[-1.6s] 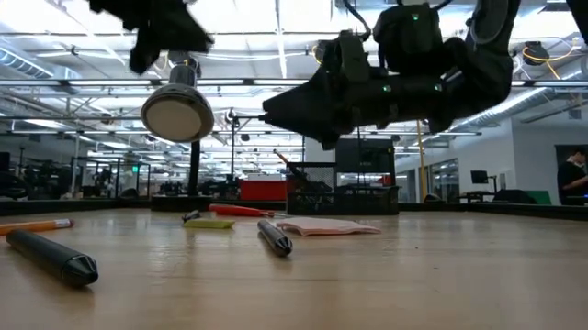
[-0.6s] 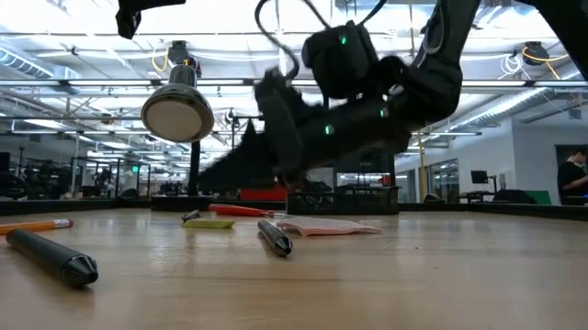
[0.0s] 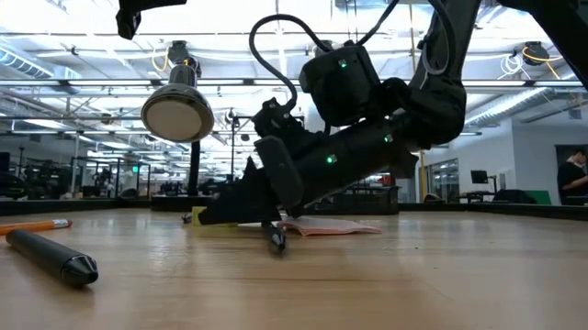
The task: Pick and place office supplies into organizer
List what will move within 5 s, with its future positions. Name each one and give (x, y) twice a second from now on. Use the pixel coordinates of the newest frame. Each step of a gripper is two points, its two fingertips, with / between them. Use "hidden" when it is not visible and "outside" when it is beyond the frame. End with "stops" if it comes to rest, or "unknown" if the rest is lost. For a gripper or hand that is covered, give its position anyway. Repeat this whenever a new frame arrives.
yellow highlighter: (213, 218) (240, 184) (267, 150) (294, 126) (323, 140) (327, 150) (321, 169) (319, 192) (319, 202) stops
robot's left gripper: outside outside outside outside outside outside outside outside outside (183, 21)/(183, 11) (206, 43)/(208, 34)
robot's right gripper: (207, 226)/(217, 228) (214, 224)/(217, 225) (220, 147)/(221, 148) (292, 122)/(293, 122) (321, 143)/(321, 143) (323, 156)/(324, 157) (316, 179)/(317, 180) (312, 175)/(319, 179) (295, 140)/(301, 148) (290, 112)/(295, 121) (299, 115)/(302, 126)

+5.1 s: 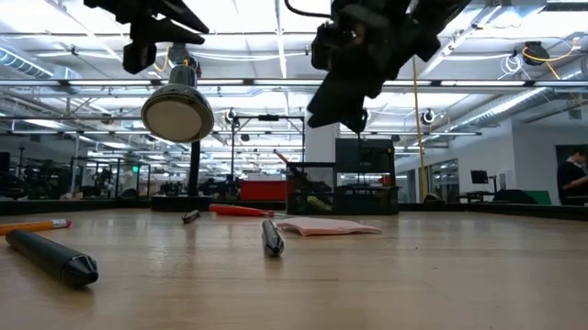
pink sticky notes: (327, 226) (327, 226) (327, 226) (327, 228) (324, 228) (320, 222) (326, 205) (339, 181) (351, 158) (358, 153) (361, 160)
dark gray pen: (272, 238) (272, 238) (272, 238) (272, 238) (272, 238) (241, 238) (224, 239) stops
robot's right gripper: (309, 111)/(310, 123) (313, 154)/(298, 165) (345, 202)/(313, 210) (343, 237)/(310, 228) (342, 240)/(313, 234) (347, 273)/(326, 263) (335, 219)/(323, 215) (340, 206)/(330, 204) (346, 164)/(340, 163) (362, 153)/(355, 149) (358, 155)/(356, 151)

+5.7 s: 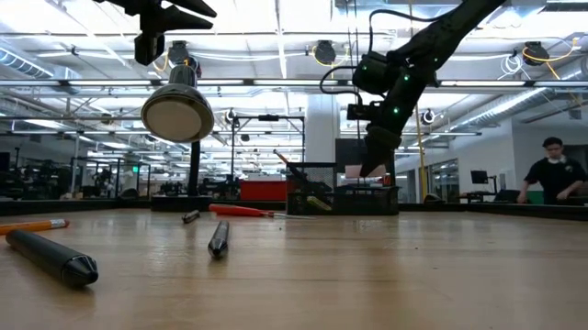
pink sticky notes: (365, 171) (366, 189) (367, 204) stops
robot's left gripper: (215, 25)/(217, 16) (215, 26)/(217, 16) (215, 26)/(217, 16) (219, 19)/(221, 9) outside (171, 55)/(176, 44) (123, 167)/(134, 158) (47, 197)/(62, 192) (87, 194)/(100, 189) (76, 200)/(103, 190) (75, 225)/(113, 213)
robot's right gripper: (362, 176)/(364, 172) (361, 176)/(363, 170) (343, 151)/(349, 154) (299, 96)/(313, 116) (305, 96)/(327, 121) (351, 130)/(356, 144) (350, 101)/(340, 128) (337, 111)/(333, 131) (337, 109)/(335, 133) (345, 103)/(336, 130) (348, 109)/(339, 136)

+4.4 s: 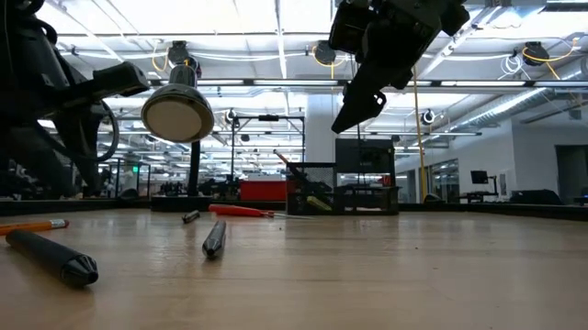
robot's left gripper: (75, 200)/(96, 192) (56, 233)/(97, 221) (108, 132)/(129, 111) outside outside outside outside outside outside (87, 173)/(86, 173) (156, 157)/(157, 157)
robot's right gripper: (345, 103)/(336, 130) (344, 103)/(336, 130) (390, 151)/(374, 176) (367, 135)/(359, 166) (346, 117)/(346, 156) (335, 108)/(339, 148) (339, 103)/(341, 147) (340, 104)/(341, 147) (344, 108)/(344, 149) (366, 133)/(363, 169) (368, 134)/(363, 169)

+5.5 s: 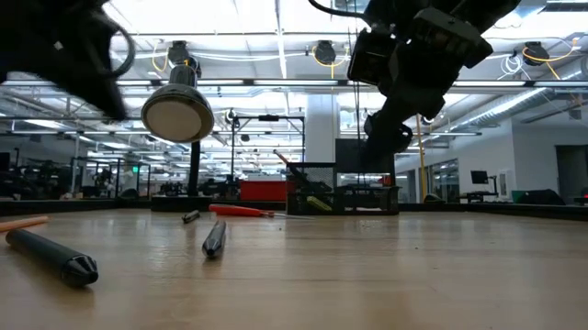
robot's left gripper: (130, 124)/(130, 124) (99, 109)/(99, 109) (91, 113)/(92, 112) (89, 152)/(90, 152) (152, 118)/(154, 117) (191, 122)/(193, 121) (216, 143)/(221, 140) (129, 171)/(136, 170) (128, 163)/(133, 163) (37, 165)/(44, 167) (7, 160)/(15, 163)
robot's right gripper: (377, 129)/(362, 164) (325, 83)/(319, 126) (313, 91)/(315, 128) (348, 148)/(345, 171) (383, 190)/(381, 210) (396, 198)/(401, 226) (395, 182)/(397, 215) (393, 180)/(396, 214) stops

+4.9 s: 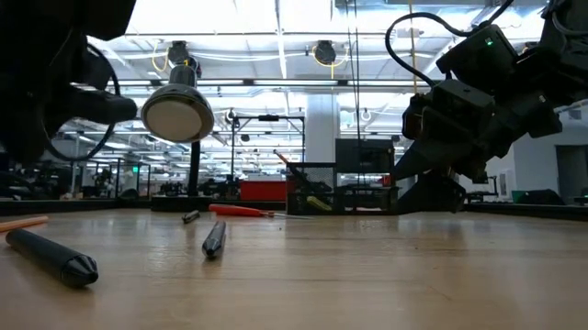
orange pencil: (21, 224) (21, 224) (21, 224) (21, 224) (21, 224) (21, 224) (21, 224) hidden hidden hidden (39, 222)
robot's left gripper: (19, 164)/(26, 166) outside outside outside outside outside/(33, 192) outside/(17, 207) outside/(9, 238) outside/(2, 245) outside outside/(2, 244)

